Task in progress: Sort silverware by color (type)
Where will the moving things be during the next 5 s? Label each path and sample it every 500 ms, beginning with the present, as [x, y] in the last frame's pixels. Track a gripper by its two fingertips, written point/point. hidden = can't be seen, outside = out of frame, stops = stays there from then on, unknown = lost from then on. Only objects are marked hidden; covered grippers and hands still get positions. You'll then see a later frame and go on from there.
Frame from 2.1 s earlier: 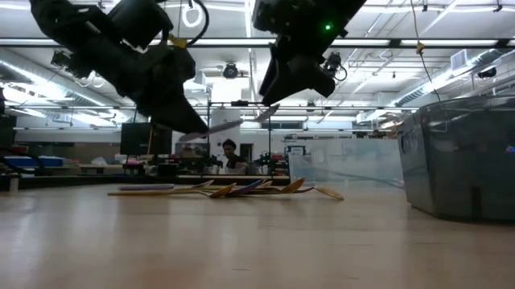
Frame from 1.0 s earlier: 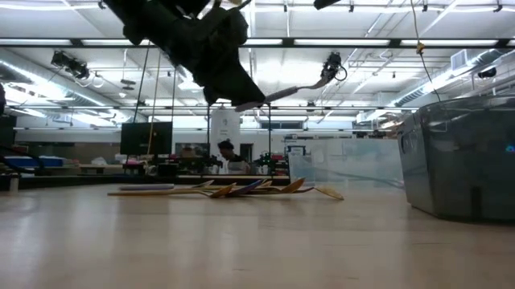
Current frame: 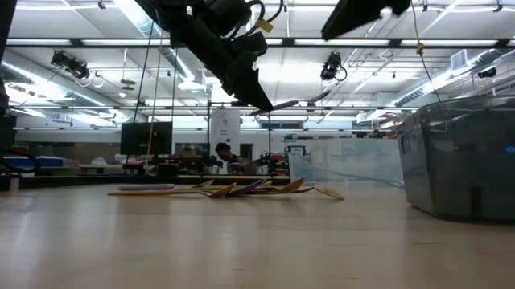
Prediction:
grey-handled spoon: [291, 104] [305, 80] [306, 79] [306, 79] [307, 79] [322, 92] [319, 116] [323, 126] [328, 138] [331, 149] [329, 147]
robot's left gripper: [271, 109]/[272, 108] [285, 87]/[286, 84] [288, 80]/[289, 76] [288, 80]/[289, 75] [276, 73]/[278, 64] [234, 71]/[235, 62] [209, 56]/[208, 45] [202, 51]/[200, 40] stops
robot's right gripper: [323, 41]/[322, 36] [311, 82]/[307, 69] [310, 84]/[305, 75] [307, 85]/[306, 82] [308, 90]/[306, 87] [323, 101]/[320, 99] [321, 123]/[319, 121] [325, 134]/[326, 133] [324, 146]/[325, 146] [330, 163]/[332, 162] [328, 151]/[331, 150]

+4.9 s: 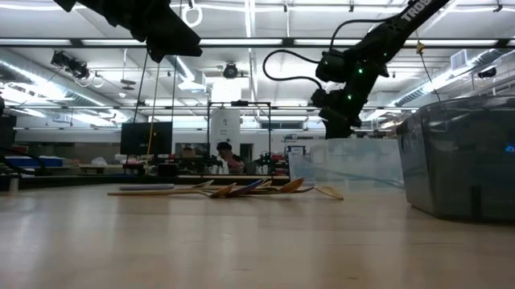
grey-handled spoon: [327, 144] [333, 153] hidden hidden hidden hidden hidden hidden hidden hidden hidden
robot's left gripper: [201, 53]/[200, 41] [202, 52]/[200, 41] [201, 53]/[200, 41] [201, 53]/[200, 42] [199, 56]/[198, 45] [187, 76]/[185, 67] [175, 123]/[173, 122] [164, 156]/[161, 160] [150, 184]/[149, 187] [133, 198]/[133, 198] [146, 184]/[147, 184]
robot's right gripper: [324, 151]/[328, 150] [338, 168]/[341, 167] [340, 179]/[342, 178] [323, 171]/[325, 171] [319, 170]/[322, 170] [308, 141]/[312, 142] [280, 125]/[282, 127] [272, 115]/[273, 117] [262, 98]/[263, 101] [261, 92]/[262, 95] [273, 110]/[272, 110]

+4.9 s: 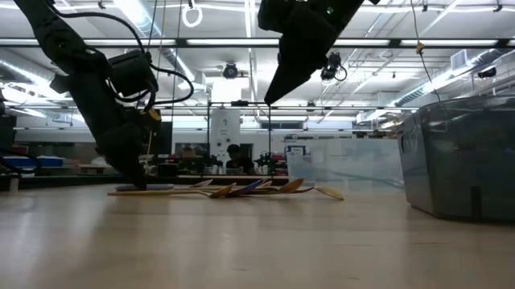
grey-handled spoon: [163, 187] [166, 187] [169, 187] [171, 184] [173, 181] [189, 164] [209, 143] [229, 122] [239, 122] [273, 144] [280, 137]
clear plastic bin: [360, 165] [360, 165] [360, 165] [360, 165] [360, 165] [360, 165] [360, 165] [360, 165] [360, 165] [363, 165] [371, 165]
robot's left gripper: [140, 191]/[141, 191] [154, 170]/[154, 170] [152, 176]/[155, 176] [142, 199]/[143, 199] [149, 188]/[149, 188] [178, 168]/[178, 166] [203, 139]/[203, 135] [210, 125]/[210, 121] [213, 116]/[213, 115] stops
robot's right gripper: [267, 101]/[268, 103] [272, 115]/[270, 114] [259, 107]/[259, 107] [258, 106]/[258, 106] [259, 110]/[257, 108] [243, 125]/[241, 117] [239, 127]/[237, 115] [236, 124]/[233, 115] [239, 129]/[239, 128] [282, 155]/[282, 155] [280, 141]/[280, 141]

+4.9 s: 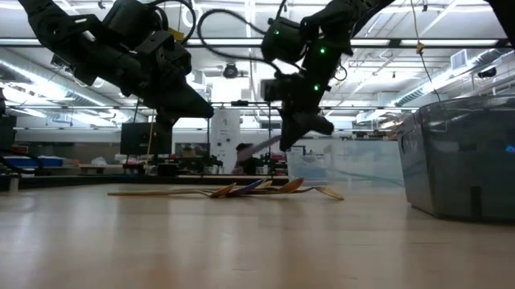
grey-handled spoon: [278, 140] [289, 129] [309, 136] [326, 153] hidden hidden hidden hidden hidden hidden hidden
iridescent green-purple spoon: [214, 190] [214, 190] [214, 190] [214, 190] [214, 190] [214, 190] [214, 190] [213, 190] [212, 190] [210, 189] [219, 168]
robot's left gripper: [213, 115]/[213, 111] [213, 115]/[213, 112] [211, 118]/[211, 115] [211, 118]/[211, 114] [200, 137]/[201, 130] [177, 160]/[176, 156] [188, 171]/[187, 169] [201, 179]/[199, 179] [192, 199]/[190, 200] [181, 206]/[180, 206] [209, 170]/[209, 170]
robot's right gripper: [282, 149]/[282, 148] [288, 129]/[288, 129] [309, 142]/[309, 142] [329, 162]/[329, 162] [329, 167]/[333, 166] [313, 134]/[317, 134] [290, 113]/[293, 113] [280, 97]/[283, 99] [281, 86]/[284, 89] [282, 84]/[284, 87] [278, 82]/[279, 83]

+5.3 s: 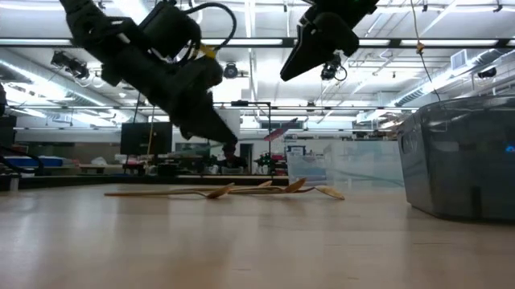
iridescent green-purple spoon: [237, 140] [262, 96] [269, 85] [274, 79] [278, 76] [292, 83] [323, 98] [350, 118] [370, 140] [381, 157] [381, 163]
robot's left gripper: [236, 143]/[236, 142] [268, 96]/[269, 95] [275, 85]/[275, 84] [278, 76]/[279, 74] [279, 75]/[280, 71] [272, 73]/[274, 60] [244, 52]/[242, 38] [245, 55]/[243, 45] [246, 31]/[242, 16] [245, 31]/[241, 15] [244, 38]/[240, 21]
robot's right gripper: [283, 78]/[282, 76] [289, 79]/[286, 74] [291, 81]/[287, 73] [290, 81]/[288, 77] [288, 81]/[288, 80] [292, 86]/[291, 85] [326, 111]/[326, 110] [367, 102]/[367, 101] [377, 131]/[378, 131] [384, 153]/[386, 153] [386, 158]/[389, 159]

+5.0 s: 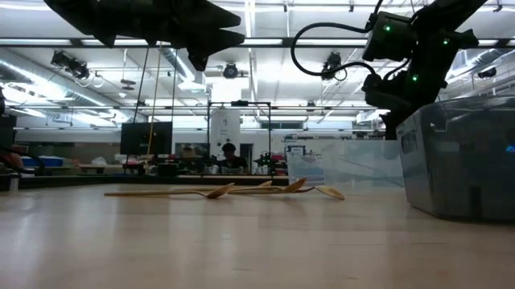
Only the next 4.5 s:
iridescent green-purple spoon: [381, 163] [371, 166] [363, 165] [362, 159] [360, 156] [358, 146] [361, 151] [362, 166] [362, 173] [362, 176]
robot's left gripper: [244, 38]/[240, 21] [245, 33]/[241, 15] [244, 37]/[240, 19] [242, 46]/[239, 28] [242, 46]/[239, 28] [242, 47]/[238, 30] [239, 53]/[236, 36] [217, 134]/[212, 123] [190, 178]/[184, 175] [183, 198]/[178, 199]
robot's right gripper: [386, 158]/[389, 159] [364, 156]/[368, 156] [356, 172]/[360, 172] [351, 162]/[351, 162] [353, 157]/[353, 157] [354, 151]/[354, 151] [362, 154]/[361, 154] [361, 154]/[360, 155] [342, 122]/[343, 123] [309, 96]/[309, 99]

